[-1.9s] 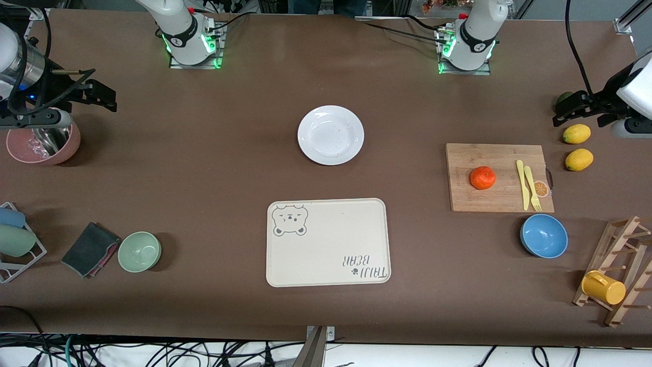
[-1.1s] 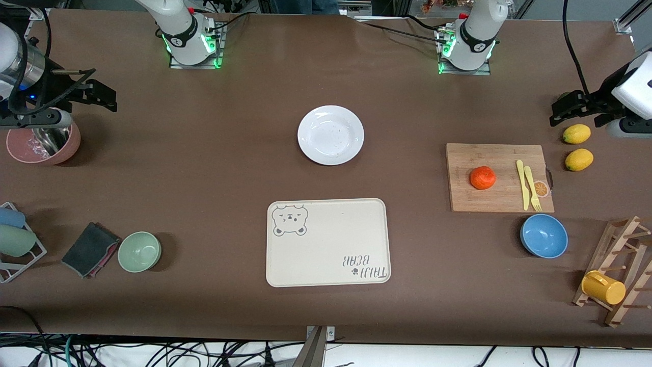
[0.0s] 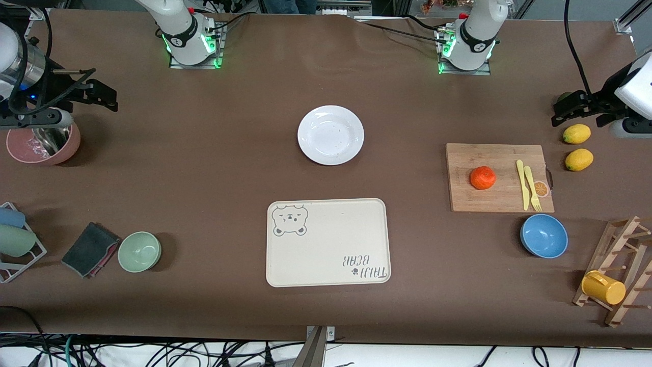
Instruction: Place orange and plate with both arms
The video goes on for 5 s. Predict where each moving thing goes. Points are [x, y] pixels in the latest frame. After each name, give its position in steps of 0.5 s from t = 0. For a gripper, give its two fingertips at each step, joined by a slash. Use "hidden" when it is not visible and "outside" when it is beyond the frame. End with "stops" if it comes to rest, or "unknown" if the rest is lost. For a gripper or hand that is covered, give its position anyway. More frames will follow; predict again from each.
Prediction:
robot's left gripper: [554, 122]/[596, 123] [555, 122]/[597, 123] [558, 123]/[599, 123] [558, 123]/[599, 123] [543, 130]/[582, 134] [511, 154]/[545, 158] [499, 172]/[531, 175] [480, 182]/[508, 186] [476, 182]/[504, 186] [474, 182]/[501, 185] [472, 182]/[498, 184]

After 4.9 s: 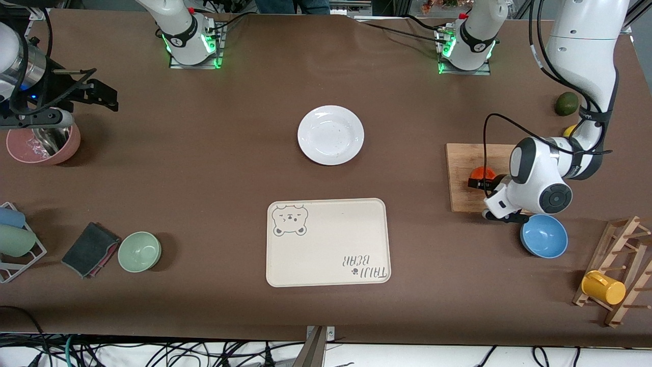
orange: [483, 177] [483, 177] [483, 177] [480, 177] [458, 172] [407, 155] [353, 136] [319, 124] [321, 128] stops
robot's left gripper: [473, 182]/[498, 184] [473, 181]/[494, 183] [473, 182]/[492, 183] [473, 182]/[492, 184] [453, 180]/[472, 181] [395, 160]/[415, 158] [338, 140]/[356, 134] [311, 133]/[328, 126] [315, 136]/[331, 129] [318, 143]/[340, 133] [355, 161]/[380, 147]

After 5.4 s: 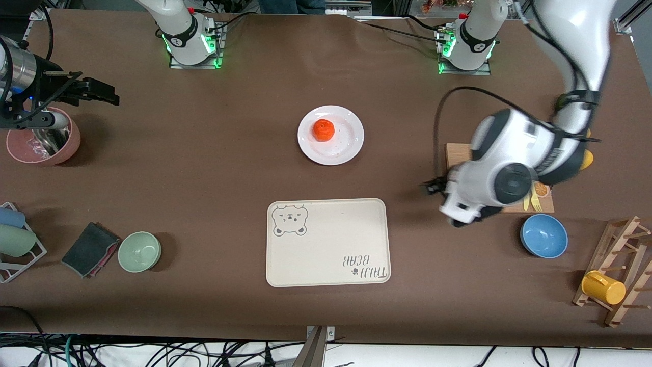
orange: [323, 131] [323, 131] [323, 131] [323, 131] [323, 131] [324, 130] [330, 131] [335, 133] [336, 139] [335, 166] [334, 197]
white plate: [331, 135] [331, 135] [331, 135] [331, 135] [331, 135] [332, 135] [335, 134] [338, 134] [337, 139] [334, 165] [331, 195]
robot's left gripper: [426, 184]/[455, 174] [477, 198]/[509, 191] [527, 204]/[558, 194] [533, 198]/[565, 189] [541, 177]/[576, 171] [548, 140]/[588, 138] [552, 136]/[592, 135] [552, 136]/[592, 136] [556, 136]/[597, 137] stops
robot's right gripper: [80, 102]/[116, 101] [107, 111]/[142, 108] [186, 122]/[215, 116] [248, 140]/[270, 135] [282, 150]/[301, 144] [298, 149]/[314, 143] [307, 145]/[311, 144] [310, 143]/[312, 143] [311, 148]/[313, 148] [301, 156]/[302, 155] [288, 192]/[289, 191]

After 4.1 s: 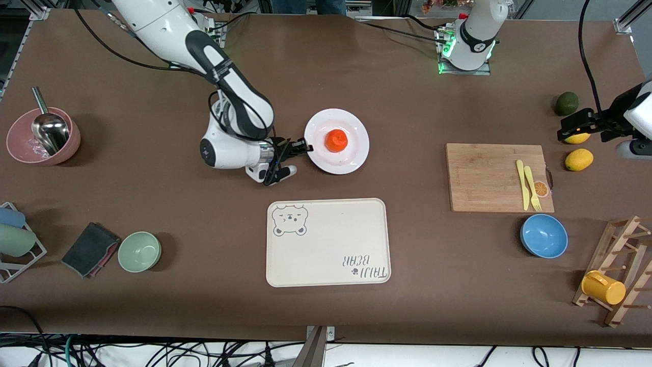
orange: [336, 141] [335, 173] [334, 204] [332, 236] [335, 242] stops
white plate: [336, 141] [333, 171] [331, 202] [328, 232] [330, 238] stops
robot's right gripper: [310, 149]/[311, 148] [299, 161]/[300, 160] [289, 201]/[290, 201] [296, 232]/[296, 232] [299, 239]/[300, 239] [295, 237]/[304, 234] [263, 227]/[286, 215] [156, 207]/[190, 195] [68, 147]/[110, 139] [67, 119]/[107, 114] [70, 120]/[107, 118]

